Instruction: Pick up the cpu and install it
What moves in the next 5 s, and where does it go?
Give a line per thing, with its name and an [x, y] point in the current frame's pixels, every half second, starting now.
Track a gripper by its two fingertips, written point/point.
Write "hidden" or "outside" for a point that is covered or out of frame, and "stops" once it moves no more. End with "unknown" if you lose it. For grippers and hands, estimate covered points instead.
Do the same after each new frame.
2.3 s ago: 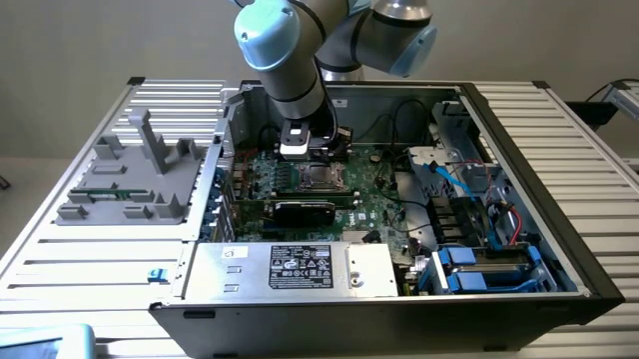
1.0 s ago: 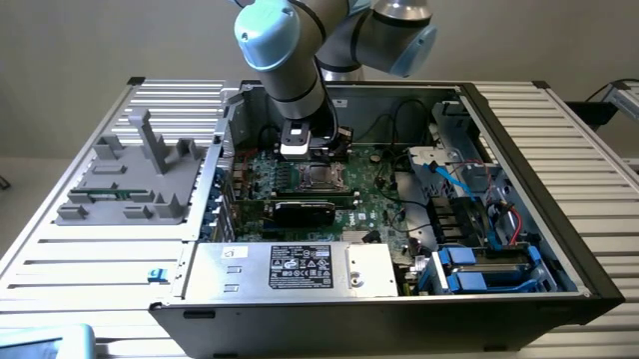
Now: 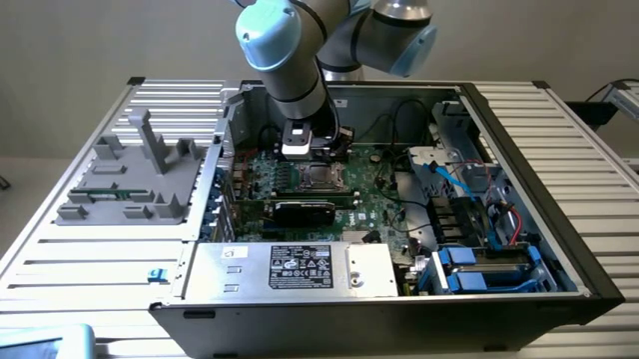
gripper: [329, 160]/[330, 160] [329, 160]/[330, 160] [330, 159]/[330, 159] [330, 159]/[330, 159] [330, 159]/[330, 159] [329, 158]/[330, 158] [329, 156]/[330, 156] [330, 149]/[330, 149] [330, 141]/[330, 141] [327, 139]/[328, 139] [321, 141]/[322, 141]

